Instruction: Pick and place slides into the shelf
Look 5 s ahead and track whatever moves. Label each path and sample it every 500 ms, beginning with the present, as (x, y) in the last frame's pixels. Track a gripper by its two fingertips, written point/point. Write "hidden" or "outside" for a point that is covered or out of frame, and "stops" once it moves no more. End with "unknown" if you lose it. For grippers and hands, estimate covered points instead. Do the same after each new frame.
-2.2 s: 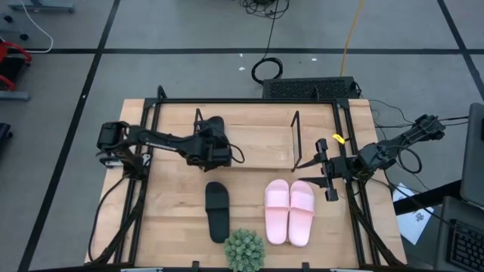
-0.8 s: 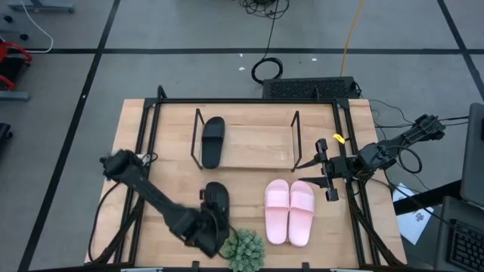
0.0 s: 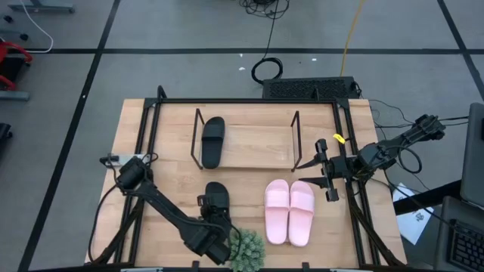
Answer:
black slide sandal: (218, 212) (218, 212) (218, 212) (217, 209) (216, 207) (218, 204) (224, 189) (230, 167) (236, 145) (239, 138) (238, 139)
robot's left gripper: (216, 209)/(216, 216) (213, 208)/(215, 215) (216, 206)/(217, 213) (215, 197)/(216, 203) (212, 194)/(212, 195) (212, 189)/(212, 189) (220, 185)/(220, 185) (227, 144)/(227, 144) (236, 128)/(236, 128) (243, 126)/(243, 126) (238, 125)/(238, 125)

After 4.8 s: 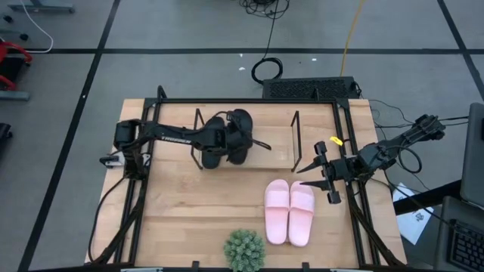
black slide sandal: (239, 137) (237, 141) (236, 144) stops
robot's left gripper: (241, 124)/(241, 124) (238, 128)/(238, 128) (234, 131)/(234, 131) (234, 134)/(234, 134) (233, 134)/(233, 134) (232, 131)/(232, 134) (232, 131)/(232, 135) (232, 133)/(233, 137) (231, 128)/(233, 137) (231, 128)/(233, 136) (232, 132)/(234, 141)

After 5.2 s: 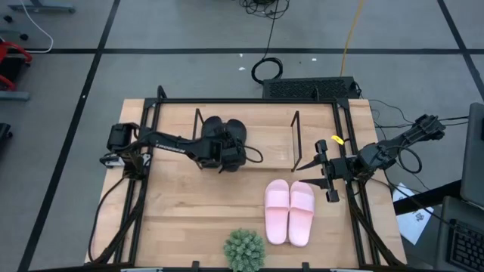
pink slide sandal: (277, 211) (277, 211) (277, 211) (277, 211) (277, 211) (277, 211) (277, 211) (276, 210) (275, 207) (275, 208) (271, 203)
robot's left gripper: (232, 132)/(234, 141) (235, 144)/(237, 153) (206, 158)/(210, 169) (192, 160)/(196, 171) stops
robot's right gripper: (299, 180)/(297, 171) (298, 181)/(296, 171) (291, 216)/(288, 207) (278, 221)/(276, 213) (280, 212)/(281, 204) (280, 211)/(281, 203) (281, 208)/(281, 200) (280, 202)/(280, 195) (279, 198)/(279, 196) (278, 196)/(278, 196) (275, 190)/(275, 190)

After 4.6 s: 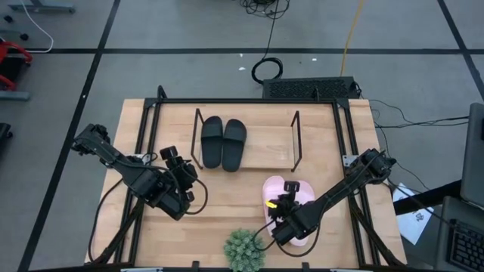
pink slide sandal: (275, 208) (270, 202) (263, 174) (259, 158) (257, 148) stops
robot's right gripper: (279, 196)/(279, 196) (274, 187)/(274, 187) (267, 162)/(267, 162) (263, 142)/(263, 142) (261, 137)/(261, 137) (261, 135)/(261, 135) (259, 133)/(259, 133) (259, 138)/(259, 138) (257, 141)/(257, 137) (257, 144)/(258, 138) (257, 159)/(258, 152)

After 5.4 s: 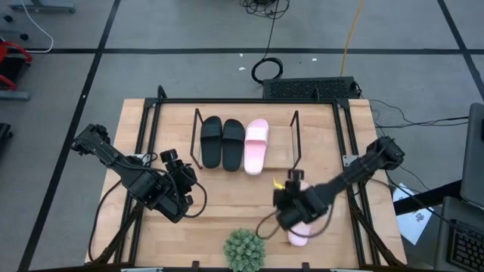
pink slide sandal: (301, 213) (301, 213) (301, 213) (301, 213) (301, 213) (300, 209) (299, 210) (297, 212) (288, 207) (277, 181) (277, 162)
robot's right gripper: (283, 192)/(284, 185) (297, 209)/(299, 202) (300, 211)/(302, 204) (301, 212)/(303, 206) (302, 209)/(304, 202) (304, 201)/(306, 195) (302, 195)/(302, 195) (300, 199)/(300, 199) (290, 193)/(290, 193) (281, 170)/(281, 170) (280, 151)/(280, 151)

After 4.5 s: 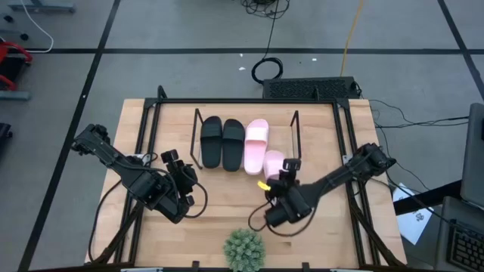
pink slide sandal: (277, 181) (277, 162) (278, 148) stops
robot's left gripper: (193, 166)/(196, 176) (193, 165)/(196, 176) (193, 165)/(196, 176) (193, 165)/(196, 176) (193, 165)/(196, 176) (193, 165)/(196, 176) (193, 165)/(196, 176) (192, 165)/(195, 176) (191, 159)/(194, 169) (172, 151)/(175, 163) (154, 146)/(154, 158)
robot's right gripper: (281, 170)/(281, 170) (280, 151)/(280, 151) (282, 136)/(282, 136) (287, 134)/(287, 134) (284, 133)/(284, 133) (280, 133)/(280, 133) (280, 136)/(280, 134) (280, 139)/(280, 134) (280, 148)/(281, 141) (279, 163)/(281, 155) (307, 160)/(308, 152)

